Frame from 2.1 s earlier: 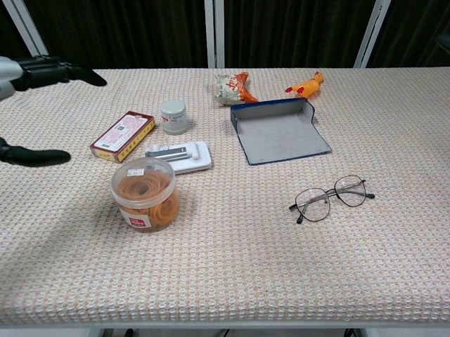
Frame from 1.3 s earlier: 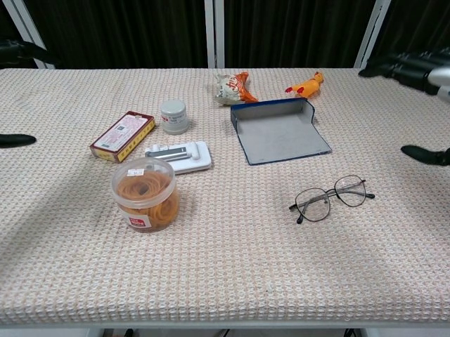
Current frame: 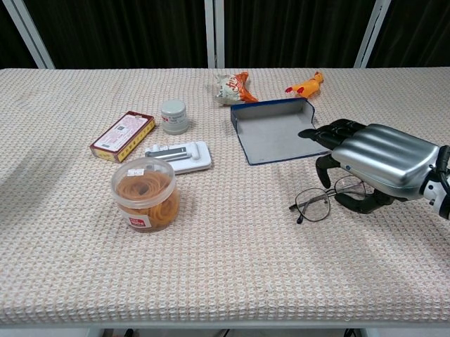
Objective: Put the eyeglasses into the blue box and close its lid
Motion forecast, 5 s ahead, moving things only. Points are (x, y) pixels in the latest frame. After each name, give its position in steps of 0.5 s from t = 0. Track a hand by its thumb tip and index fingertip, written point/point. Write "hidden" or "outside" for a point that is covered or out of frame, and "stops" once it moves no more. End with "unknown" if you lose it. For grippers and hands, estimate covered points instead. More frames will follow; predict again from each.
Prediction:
black wire-frame eyeglasses: (331, 199) (332, 199) (322, 168) (301, 139) (277, 124) (270, 121) (270, 121) (270, 121) (270, 121) (269, 119) (268, 116)
right robot hand: (336, 197)/(328, 187) (331, 194)/(330, 191) (321, 164)/(321, 161) (300, 136)/(300, 132) (274, 120)/(275, 117) (267, 117)/(264, 111) (276, 117)/(264, 99) (274, 119)/(251, 77) (284, 126)/(278, 124) (282, 115)/(271, 121) (282, 118)/(267, 115)

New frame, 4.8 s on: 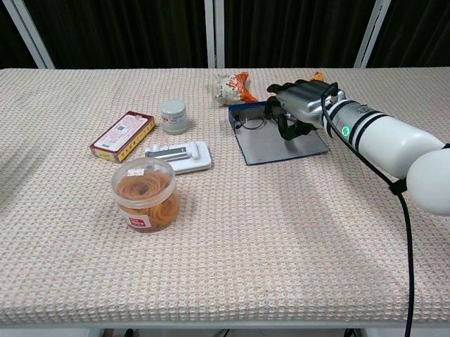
black wire-frame eyeglasses: (268, 117) (268, 116) (268, 116) (267, 115) (263, 113) (260, 112) (257, 112) hidden (304, 144) (304, 146) hidden
blue box with folding lid: (276, 131) (276, 131) (276, 131) (275, 130) (269, 125) (266, 121) (262, 119) (270, 126) (311, 138) (309, 144) (305, 145)
right robot hand: (281, 117)/(268, 117) (288, 126)/(269, 112) (307, 157)/(282, 113) (302, 160)/(280, 128) (291, 151)/(277, 137) (283, 143)/(274, 134) (277, 142)/(271, 136) (290, 135)/(281, 118) (335, 137)/(328, 122) (328, 141)/(320, 126) (320, 143)/(309, 108)

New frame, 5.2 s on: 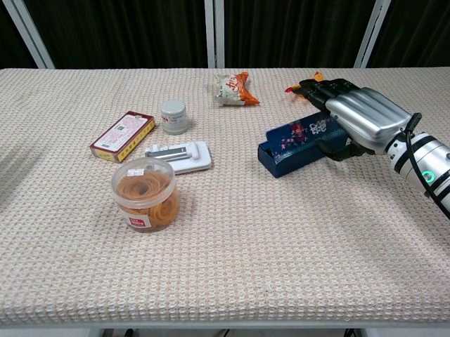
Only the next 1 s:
right robot hand: (317, 143)/(304, 95) (311, 134)/(298, 80) (363, 122)/(348, 55)

